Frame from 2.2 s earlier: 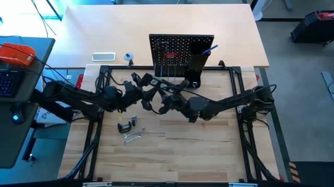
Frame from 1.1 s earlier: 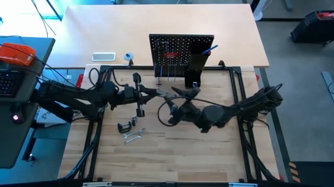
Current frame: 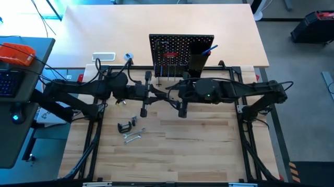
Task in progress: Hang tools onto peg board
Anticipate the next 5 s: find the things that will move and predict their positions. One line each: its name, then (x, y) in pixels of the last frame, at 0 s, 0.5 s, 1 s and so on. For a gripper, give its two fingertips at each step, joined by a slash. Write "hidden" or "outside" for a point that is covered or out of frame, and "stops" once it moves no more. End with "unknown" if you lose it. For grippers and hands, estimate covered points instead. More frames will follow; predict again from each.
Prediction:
black digital caliper: (167, 97) (176, 82) (185, 68) (195, 54) (197, 36) (199, 35) (198, 41) (198, 44) (200, 46) (205, 46) (206, 47)
robot's left gripper: (169, 95)/(168, 97) (174, 98)/(174, 99) (165, 85)/(165, 96) (162, 96)/(161, 107) (161, 103)/(160, 114) (161, 106)/(160, 117) (161, 107)/(159, 118) (161, 108)/(159, 119) (161, 107)/(159, 117) (159, 104)/(158, 115) (144, 107)/(144, 116)
robot's right gripper: (165, 100)/(166, 90) (165, 98)/(165, 96) (170, 88)/(171, 86) (189, 48)/(190, 46) (189, 27)/(190, 25) (192, 29)/(193, 28) (190, 36)/(190, 34) (192, 42)/(193, 40) (194, 44)/(195, 42) (199, 39)/(201, 33) (209, 39)/(211, 31)

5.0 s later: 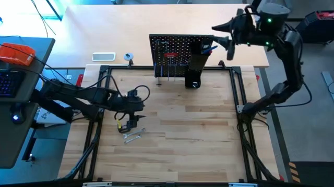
black clamp: (126, 127) hidden (126, 127) (126, 127) (126, 127) (126, 127) (129, 126) (134, 125) (141, 123) (149, 112) (153, 101)
robot's left gripper: (145, 106)/(145, 116) (131, 118)/(132, 127) (122, 124)/(124, 132) (124, 128)/(125, 132) (125, 130)/(125, 134) (125, 130)/(125, 133) (127, 129)/(127, 131) (129, 130)/(129, 133) (137, 124)/(137, 127) (146, 113)/(146, 116) (150, 102)/(150, 104)
robot's right gripper: (209, 38)/(211, 30) (207, 74)/(206, 66) (199, 93)/(197, 85) (193, 101)/(191, 94) (190, 107)/(188, 99) (190, 108)/(189, 100) (191, 108)/(190, 100) (193, 107)/(193, 99) (189, 125)/(187, 117) (178, 147)/(173, 140) (171, 148)/(166, 141)

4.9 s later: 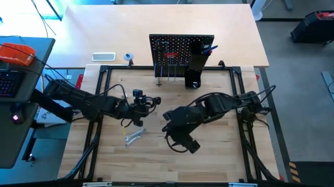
black clamp: (153, 102) (157, 99) (163, 95) (165, 93) (165, 92) (165, 89) (166, 85) (168, 83) (169, 79) stops
robot's left gripper: (150, 103)/(150, 106) (154, 101)/(154, 103) (161, 96)/(161, 99) (162, 93)/(162, 96) (162, 94)/(163, 96) (163, 93)/(163, 96) (165, 87)/(165, 89) (166, 86)/(167, 88) (168, 82)/(169, 84) (167, 80)/(167, 82) (168, 79)/(169, 81)
robot's right gripper: (172, 146)/(167, 139) (179, 136)/(173, 130) (200, 121)/(193, 114) (221, 109)/(214, 101) (239, 109)/(230, 102) (231, 110)/(224, 103) (215, 100)/(212, 92) (204, 100)/(203, 93) stops

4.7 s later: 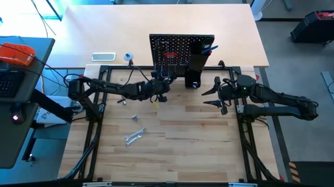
black digital caliper: (206, 47) (206, 47) (206, 46) (206, 46) (205, 48) (204, 50) (203, 52) (202, 55) stops
robot's left gripper: (168, 80)/(168, 82) (168, 77)/(169, 79) (168, 76)/(168, 79) (167, 76)/(168, 80) (166, 74)/(168, 81) (165, 76)/(167, 84) (162, 77)/(165, 85) (162, 81)/(165, 89) (156, 90)/(158, 99) (135, 115)/(135, 124) (132, 130)/(134, 138)
robot's right gripper: (203, 102)/(201, 95) (203, 102)/(201, 95) (203, 102)/(201, 95) (203, 101)/(201, 95) (203, 102)/(201, 95) (203, 102)/(201, 95) (203, 103)/(201, 96) (203, 105)/(201, 98) (203, 106)/(201, 99) (200, 118)/(198, 112) (187, 130)/(184, 124)

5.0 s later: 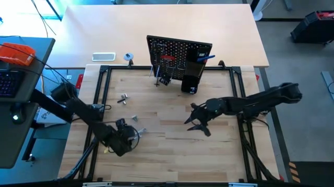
large silver wrench: (135, 134) (135, 134) hidden hidden hidden (148, 129) stops
robot's left gripper: (132, 130)/(134, 138) (135, 131)/(136, 136) (141, 133)/(141, 133) (151, 126)/(151, 126) (152, 125)/(152, 127) (151, 126)/(152, 132) (149, 128)/(149, 134) stops
robot's right gripper: (187, 130)/(184, 124) (182, 133)/(179, 128) (181, 135)/(179, 129) (181, 135)/(179, 129) (178, 136)/(176, 130) (168, 137)/(167, 131) (159, 130)/(158, 126) (159, 128)/(159, 128) (157, 127)/(156, 126) stops

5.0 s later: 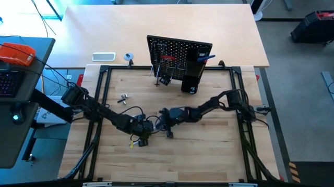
large silver wrench: (149, 130) (149, 129) (149, 128) (149, 128) (148, 122) (144, 94) (144, 82) (144, 82) (144, 82) stops
robot's left gripper: (149, 129)/(149, 135) (149, 129)/(149, 135) (148, 131)/(148, 131) (148, 131)/(148, 131) (151, 123)/(151, 124) (147, 93)/(147, 94) (143, 82)/(143, 83) (143, 83)/(143, 83) (144, 81)/(144, 82) (145, 80)/(146, 81) (146, 83)/(146, 84)
robot's right gripper: (156, 128)/(156, 127) (157, 127)/(157, 126) (157, 128)/(157, 127) (158, 123)/(158, 122) (168, 113)/(168, 112) (177, 111)/(177, 109) stops

